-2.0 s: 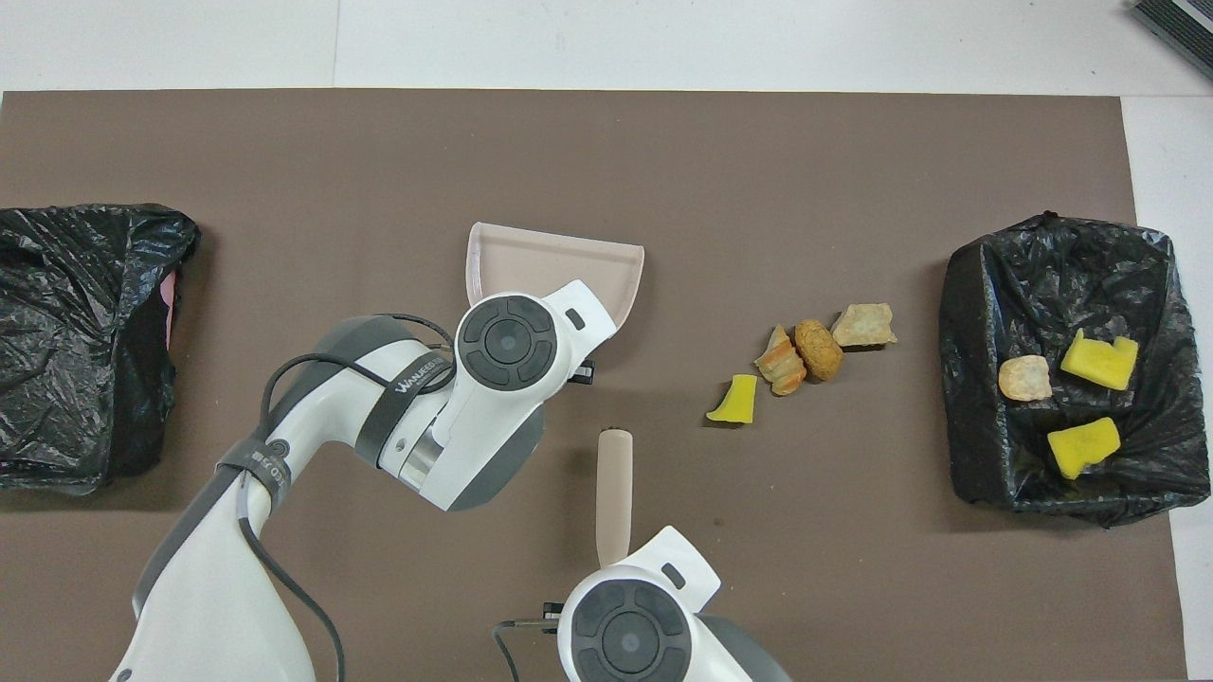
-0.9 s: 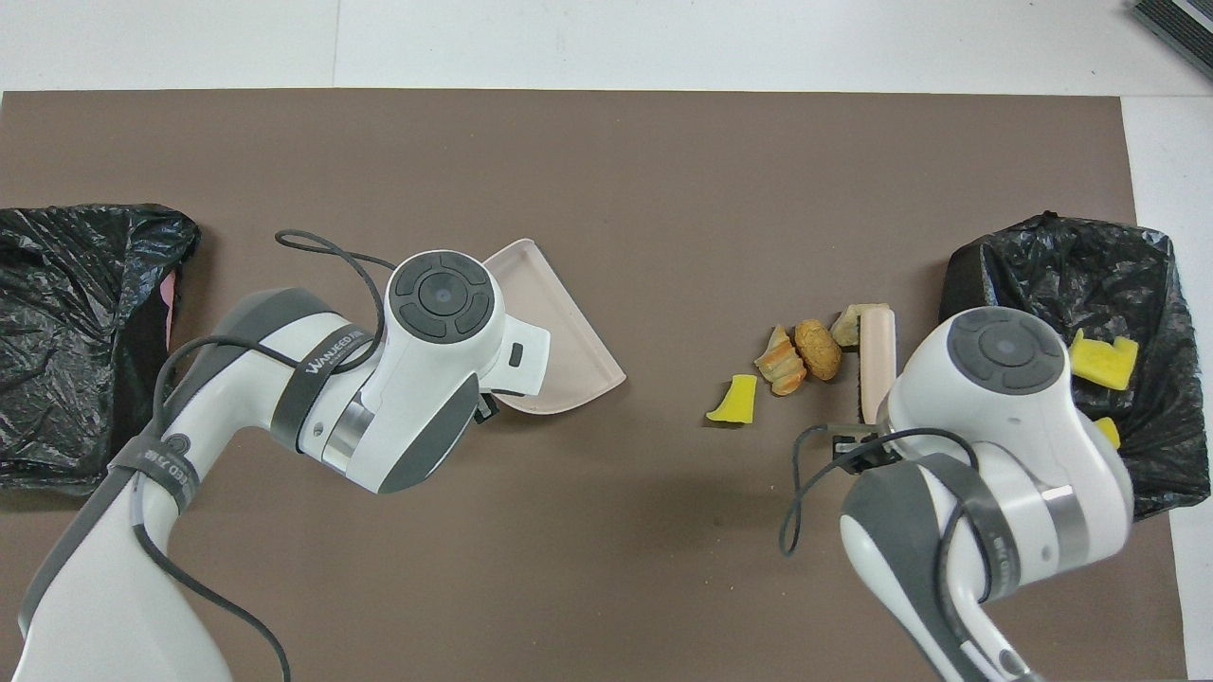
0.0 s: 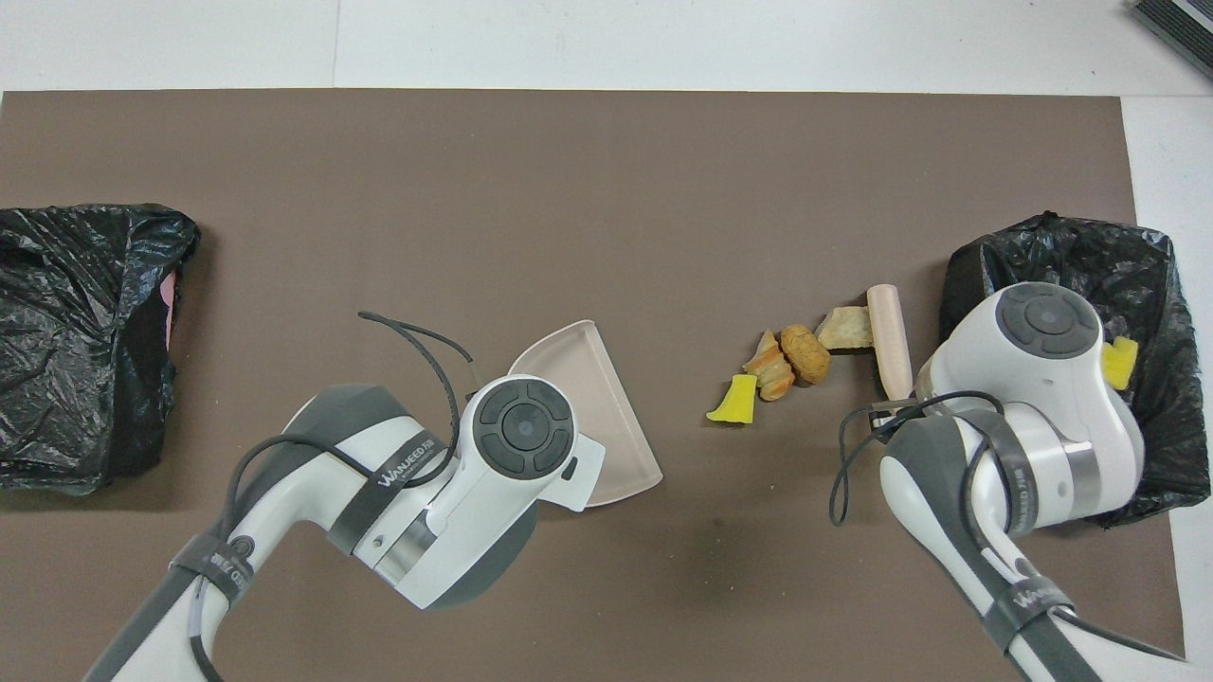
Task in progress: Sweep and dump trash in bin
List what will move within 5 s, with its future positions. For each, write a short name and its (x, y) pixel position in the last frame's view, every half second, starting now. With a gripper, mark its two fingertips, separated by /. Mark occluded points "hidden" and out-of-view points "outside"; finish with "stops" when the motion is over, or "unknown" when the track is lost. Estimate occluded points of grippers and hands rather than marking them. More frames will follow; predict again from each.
beige dustpan: (572, 421) (571, 437) (569, 438) (564, 435) (561, 434) (563, 441) (563, 455) (563, 457) (563, 457) (550, 453) (537, 439)
beige hand brush: (898, 400) (793, 424) (670, 450) (637, 448) (696, 440) (746, 481) (779, 548) (732, 564) (643, 544) (630, 546) (702, 535)
yellow sponge scrap: (734, 400) (700, 468) hidden hidden hidden (694, 487) (694, 487) (689, 485) (607, 459) (588, 455) (573, 442)
striped croissant piece: (768, 368) (699, 418) (630, 450) (611, 466) (612, 474) (610, 482) (610, 496) (610, 500) (603, 502) (582, 498) (561, 486)
golden brown nugget: (804, 352) (713, 384) (625, 406) (575, 416) (570, 415) (570, 423) (570, 436) (570, 439) (552, 434) (537, 426) (521, 412)
pale bread chunk: (847, 328) (741, 350) (628, 371) (568, 374) (565, 370) (565, 378) (565, 390) (565, 394) (565, 394) (565, 390) (551, 378)
robot's left gripper: (499, 464)/(490, 440) (497, 480)/(488, 457) (496, 479)/(487, 456) (494, 477)/(485, 454) (491, 476)/(482, 453) (489, 484)/(481, 460) (487, 496)/(479, 472) (487, 498)/(479, 475) (486, 498)/(478, 474) (483, 491)/(476, 467) (465, 476)/(458, 452)
robot's right gripper: (917, 438)/(897, 439) (806, 465)/(786, 467) (680, 493)/(661, 494) (642, 493)/(622, 495) (718, 498)/(696, 499) (766, 540)/(744, 540) (797, 613)/(775, 613) (739, 617)/(719, 616) (646, 594)/(627, 592) (631, 597)/(611, 594) (722, 596)/(700, 596)

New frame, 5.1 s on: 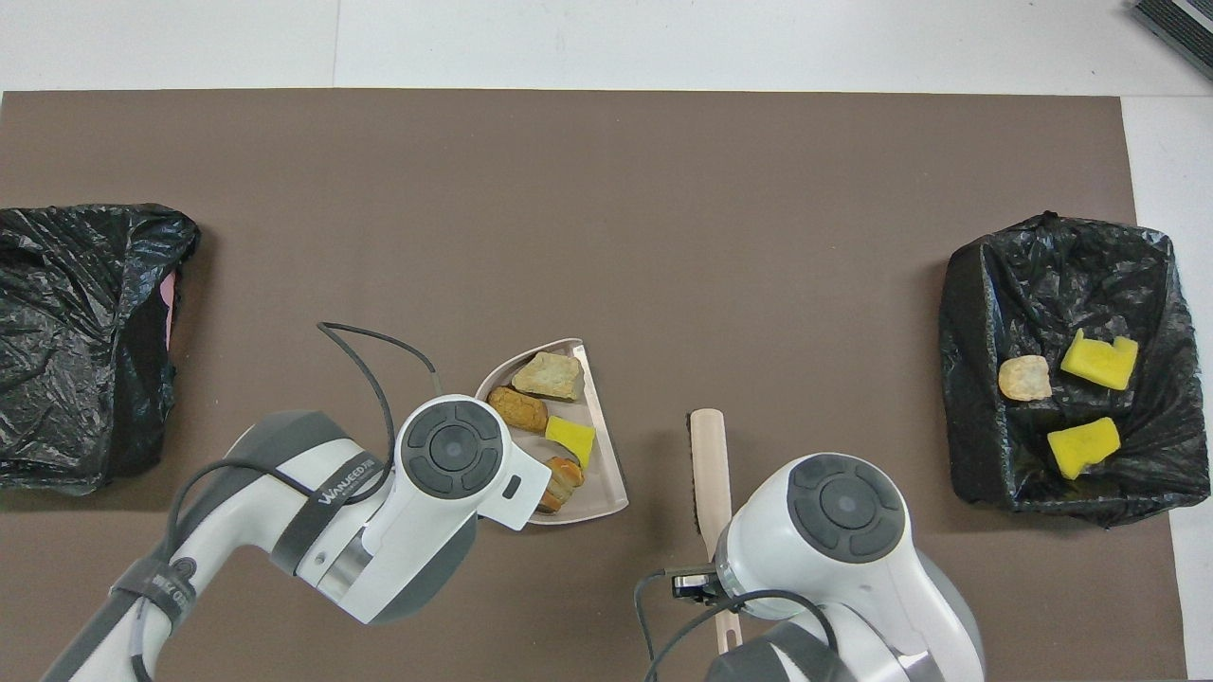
beige dustpan: (534, 436) (492, 380) (356, 315) (184, 279) (53, 272) (5, 298) (2, 309) hidden hidden hidden hidden
beige hand brush: (716, 532) (707, 530) (639, 545) (581, 560) stops
yellow sponge scrap: (570, 439) (533, 384) (402, 320) (232, 285) (125, 271) hidden (11, 347) (21, 368) (21, 378) (8, 373) (8, 373)
striped croissant piece: (557, 483) (513, 433) (384, 371) (219, 337) (119, 322) hidden hidden (7, 400) (32, 430) stops
golden brown nugget: (517, 409) (476, 355) (342, 286) (167, 253) (53, 243) hidden hidden (38, 326) (47, 324) (47, 324) hidden
pale bread chunk: (548, 375) (510, 319) (377, 249) (202, 212) (85, 197) hidden hidden (53, 281) (85, 294) (85, 294) hidden
robot's left gripper: (459, 470)/(453, 446) (415, 419)/(408, 394) (276, 349)/(269, 322) (96, 334)/(85, 306) outside outside outside outside outside outside outside
robot's right gripper: (734, 593)/(712, 594) (729, 586)/(707, 589) (654, 594)/(633, 598) (594, 603)/(574, 605) (636, 589)/(561, 596) (734, 504)/(649, 520) (887, 403)/(797, 436) (1054, 340)/(959, 376) (1156, 331)/(1054, 349) (1175, 339)/(1069, 341) (1171, 351)/(1064, 353)

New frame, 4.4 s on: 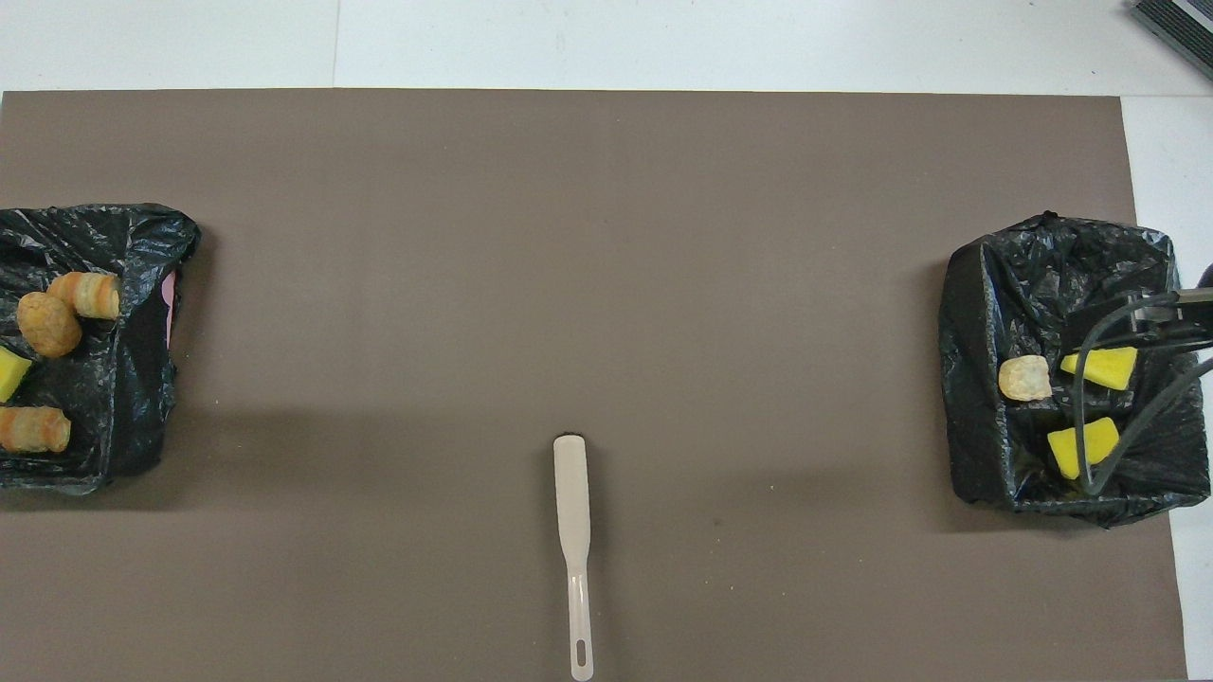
beige dustpan: hidden hidden (193, 286) (366, 281) (472, 273) (520, 235) (551, 229) (565, 239) (572, 252) stops
robot's left gripper: outside outside (91, 339)/(74, 313) (332, 345)/(307, 332) (473, 333)/(447, 330) (527, 293)/(500, 295) (562, 285)/(537, 287) (580, 297)/(556, 299) (580, 301)/(555, 301) (598, 298)/(532, 295) (487, 261)/(410, 264)

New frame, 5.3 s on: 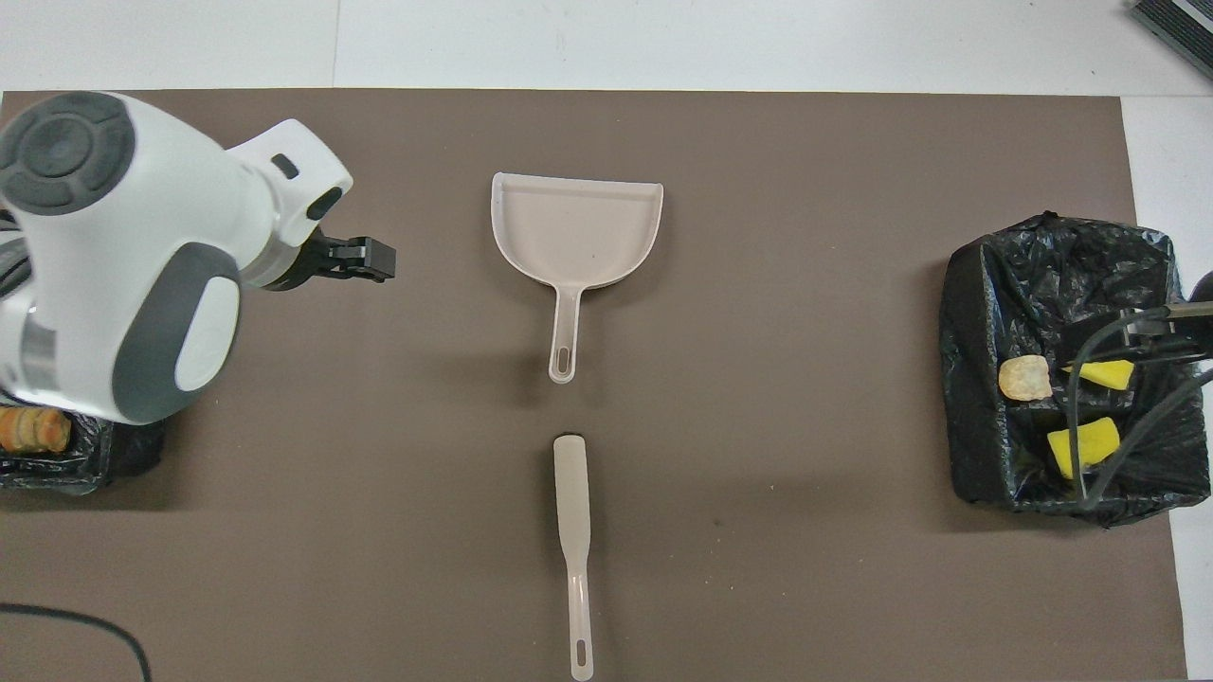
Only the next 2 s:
robot's left gripper: (373, 270)/(289, 269) (259, 336)/(164, 335) (152, 341)/(44, 332) (92, 325)/outside (95, 320)/outside

